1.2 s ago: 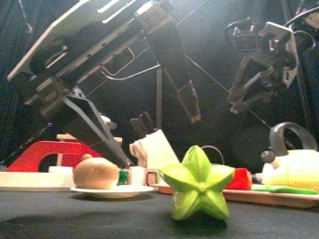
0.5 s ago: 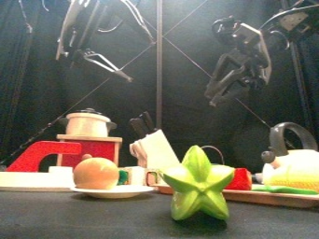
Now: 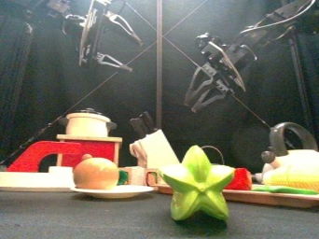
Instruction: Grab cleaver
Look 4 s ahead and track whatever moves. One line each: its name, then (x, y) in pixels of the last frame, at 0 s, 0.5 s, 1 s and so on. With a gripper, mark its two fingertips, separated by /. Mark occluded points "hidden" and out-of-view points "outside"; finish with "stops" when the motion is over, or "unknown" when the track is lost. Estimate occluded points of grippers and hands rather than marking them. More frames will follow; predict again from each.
toy cleaver with black handle: (150, 147) (150, 147) (150, 147) (150, 147) (150, 147) (150, 147) (147, 142) (144, 136) (139, 124)
left gripper: (132, 70)/(142, 44) (129, 89)/(138, 76) (137, 116)/(146, 107) (136, 125)/(144, 119) (130, 127)/(139, 121) (137, 127)/(142, 124) (137, 119)/(141, 116) (138, 110)/(141, 108) (133, 97)/(136, 95)
right gripper: (186, 104)/(193, 111) (180, 118)/(188, 125) (183, 123)/(191, 130) (184, 125)/(192, 131) stops

